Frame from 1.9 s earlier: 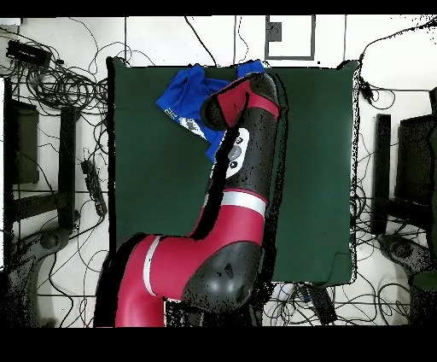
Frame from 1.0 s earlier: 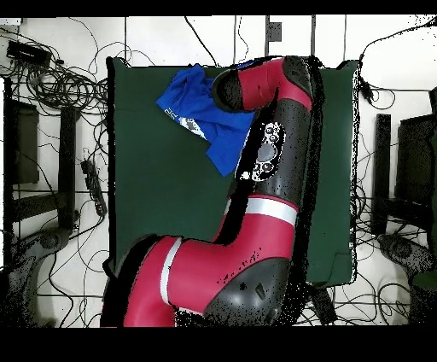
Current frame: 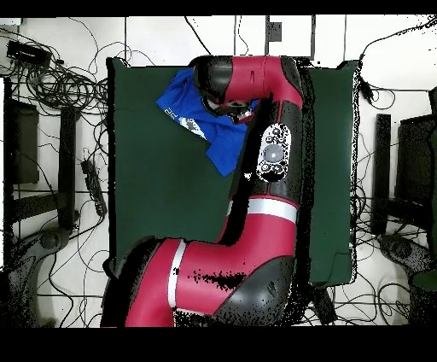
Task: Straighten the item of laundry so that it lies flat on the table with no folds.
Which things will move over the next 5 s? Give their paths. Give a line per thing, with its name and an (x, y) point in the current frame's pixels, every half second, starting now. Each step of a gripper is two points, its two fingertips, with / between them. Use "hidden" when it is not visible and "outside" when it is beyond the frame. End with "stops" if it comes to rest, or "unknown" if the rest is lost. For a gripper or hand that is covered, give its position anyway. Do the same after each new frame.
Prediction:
gripper: (244, 109)/(249, 121) (244, 128)/(248, 139) (242, 138)/(247, 149) (245, 143)/(246, 145) (246, 146)/(246, 146) (251, 147)/(254, 155) (254, 150)/(259, 161) (254, 154)/(260, 165) (256, 154)/(259, 161) (257, 157)/(257, 157) (254, 160)/(254, 160)

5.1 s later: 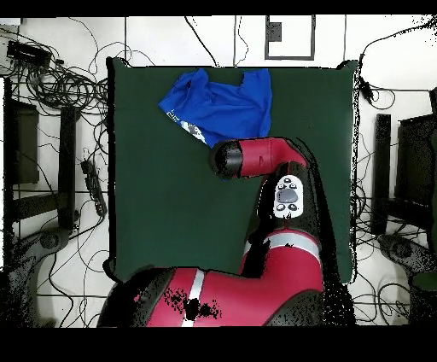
blue T-shirt: (224, 120) (228, 128) (242, 149) (272, 182) (279, 189) stops
gripper: (253, 162)/(253, 162) (257, 172)/(257, 172) (284, 195)/(284, 195) (320, 221)/(321, 223) (319, 223)/(325, 235) (297, 211)/(305, 222) (275, 205)/(284, 215) (270, 180)/(279, 190) (259, 158)/(268, 168) (246, 155)/(253, 165) (242, 159)/(248, 170)

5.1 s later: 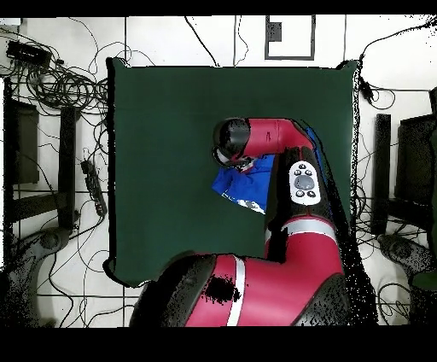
blue T-shirt: (279, 189) (278, 188) (275, 185) (268, 171) stops
gripper: (241, 159)/(247, 170) (239, 154)/(245, 165) (238, 140)/(246, 150) (238, 106)/(248, 114) (236, 92)/(246, 100) (234, 94)/(244, 102) (218, 103)/(231, 106) (206, 100)/(219, 102) (227, 123)/(238, 129) (229, 162)/(238, 170) (230, 176)/(237, 184)

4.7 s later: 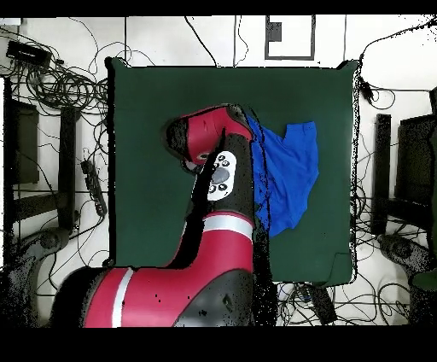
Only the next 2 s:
gripper: (231, 171)/(238, 179) (228, 176)/(236, 184) (211, 169)/(219, 177) (200, 161)/(209, 168) (212, 153)/(220, 160)

